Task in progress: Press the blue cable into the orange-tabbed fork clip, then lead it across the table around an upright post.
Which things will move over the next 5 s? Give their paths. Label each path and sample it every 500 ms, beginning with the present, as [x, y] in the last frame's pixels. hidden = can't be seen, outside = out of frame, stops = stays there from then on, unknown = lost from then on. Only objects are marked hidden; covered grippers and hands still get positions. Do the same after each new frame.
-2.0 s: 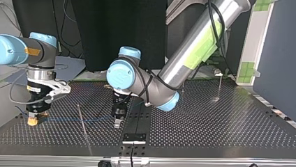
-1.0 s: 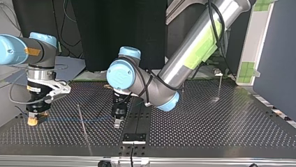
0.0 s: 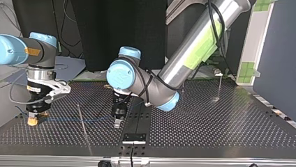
blue cable: [99, 119] [99, 119] [99, 119] [99, 119] [99, 119] [98, 119] [97, 119] [95, 119] [93, 119] stops
robot's right gripper: [37, 119] [37, 119] [37, 119] [37, 119] [37, 119] [34, 119] [31, 119] [24, 118] [20, 118] stops

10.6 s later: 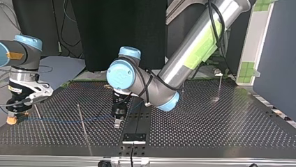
blue cable: [92, 119] [92, 116] [92, 114] [100, 114] [102, 117] [103, 120] [104, 121] [104, 118] [104, 117] stops
robot's left gripper: [117, 123] [116, 117] [116, 114] [116, 114] [117, 119] [112, 131] [117, 129] [120, 123] [122, 121] stops
robot's right gripper: [18, 118] [18, 118] [19, 117] [52, 112] [50, 113] [45, 116] [55, 111] [69, 102] [74, 90] [79, 78] [79, 73]

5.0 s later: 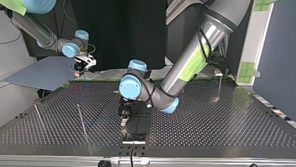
blue cable: [102, 116] [102, 115] [103, 114] [103, 113] [103, 113] [103, 112] [103, 112] [103, 113] [103, 112] [103, 110] [103, 109]
robot's left gripper: [123, 121] [123, 124] [125, 119] [126, 115] [128, 114] [124, 110] [122, 109] [123, 109] [122, 107] [120, 103] [117, 102]
robot's right gripper: [79, 73] [79, 68] [78, 65] stops

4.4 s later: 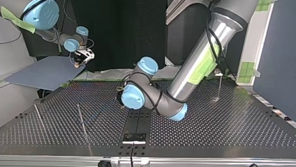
blue cable: [103, 111] [103, 109] [103, 108] [103, 108] [105, 107] [107, 104] [108, 102] [109, 101] stops
robot's left gripper: [121, 104] [118, 103] [110, 96] [111, 99] [121, 106] [127, 105] [132, 102] [138, 93] [140, 85] [145, 77] [149, 69]
robot's right gripper: [79, 64] [79, 64] [79, 65] [80, 65] [81, 65] [82, 66] stops

